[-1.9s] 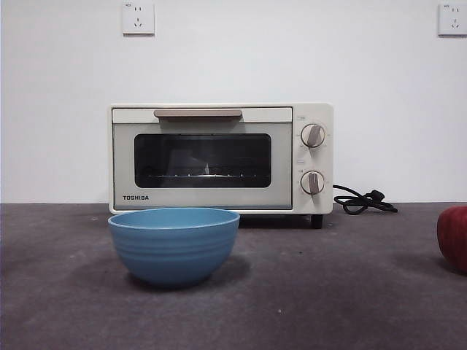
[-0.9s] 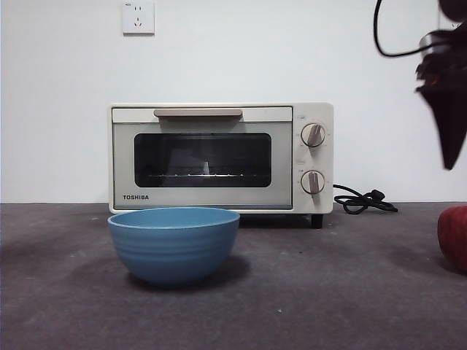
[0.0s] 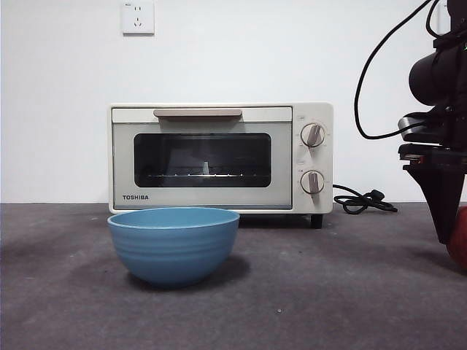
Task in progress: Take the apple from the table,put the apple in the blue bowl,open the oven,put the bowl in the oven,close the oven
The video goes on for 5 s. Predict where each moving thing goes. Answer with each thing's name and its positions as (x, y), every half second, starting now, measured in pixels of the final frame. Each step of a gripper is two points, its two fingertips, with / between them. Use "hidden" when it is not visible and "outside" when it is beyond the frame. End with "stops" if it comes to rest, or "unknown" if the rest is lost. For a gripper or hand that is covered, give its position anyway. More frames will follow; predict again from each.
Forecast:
red apple: (466, 240) (357, 135) (197, 135) (172, 226) (181, 230) (176, 234) (173, 237) stops
left gripper: outside outside outside outside outside outside (84, 95)/(89, 90) (160, 83)/(163, 79) (188, 105)/(192, 102) (183, 114)/(187, 111) (168, 137)/(173, 133)
right gripper: (444, 244)/(466, 246) (316, 131)/(390, 127) (154, 128)/(232, 136) (127, 226)/(206, 222) (137, 227)/(216, 222) (203, 141)/(241, 141) (315, 79)/(323, 81) (396, 73)/(400, 73) outside outside outside

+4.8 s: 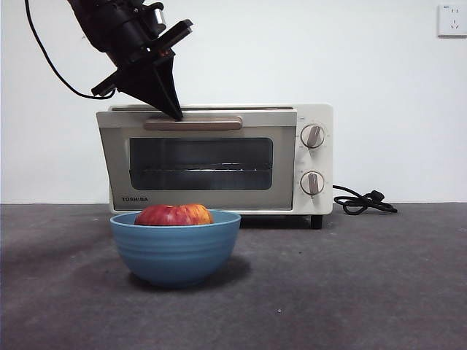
red apple: (173, 237) (173, 237) (173, 237) (173, 237) (173, 237) (173, 237) (173, 237) (174, 222) (178, 188) (210, 127) (241, 144)
blue bowl: (175, 246) (175, 246) (175, 246) (175, 246) (175, 246) (175, 246) (175, 246) (176, 232) (181, 199) (212, 134) (238, 149)
oven door with glass window: (199, 160) (195, 176) (192, 195) (191, 203) (190, 216) stops
left gripper: (178, 120)/(182, 117) (150, 165)/(157, 160) (134, 204)/(140, 200) (126, 212)/(132, 208) (103, 176)/(110, 172) (55, 72)/(63, 68) outside outside outside outside outside
right gripper: outside outside outside outside outside (325, 116)/(341, 125) (225, 178)/(262, 194) (226, 212)/(252, 221) (232, 187)/(236, 190) (252, 132)/(255, 136) (273, 152)/(276, 155)

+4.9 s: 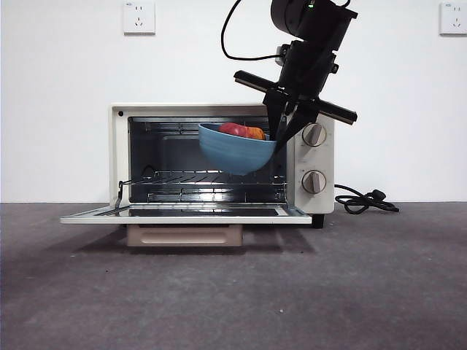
red apple: (240, 144) (251, 147) (250, 151) (239, 153) (239, 153) (239, 153) (239, 153) (239, 153) (239, 153) (240, 151) hidden
blue bowl: (236, 149) (247, 152) (247, 156) (237, 160) (236, 160) (236, 160) (236, 160) (236, 160) (236, 160) (237, 157) (238, 153)
oven door with glass window: (190, 216) (190, 216) (190, 216) (190, 216) (190, 216) (190, 216) (190, 216) (190, 216) (190, 216) (191, 208) (196, 178)
left gripper: outside outside outside outside outside outside (28, 182)/(37, 176) (35, 215)/(43, 210) (51, 241)/(57, 236) (68, 229)/(73, 224) (100, 185)/(104, 181)
right gripper: (272, 151)/(275, 154) (279, 156)/(282, 160) (278, 162)/(281, 165) (263, 152)/(290, 168) (266, 120)/(293, 134) (309, 71)/(336, 79) outside outside outside outside outside

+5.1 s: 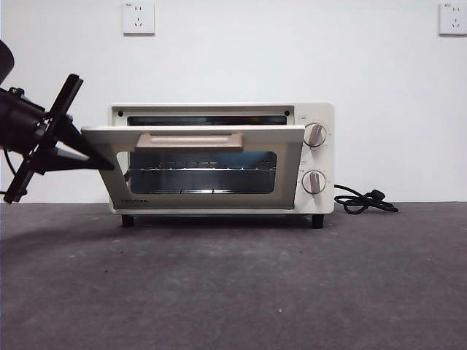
oven door with glass window: (198, 167) (203, 158) stops
left gripper: (111, 169)/(115, 166) (128, 105)/(131, 103) (109, 18)/(112, 15) outside outside outside outside outside outside outside outside

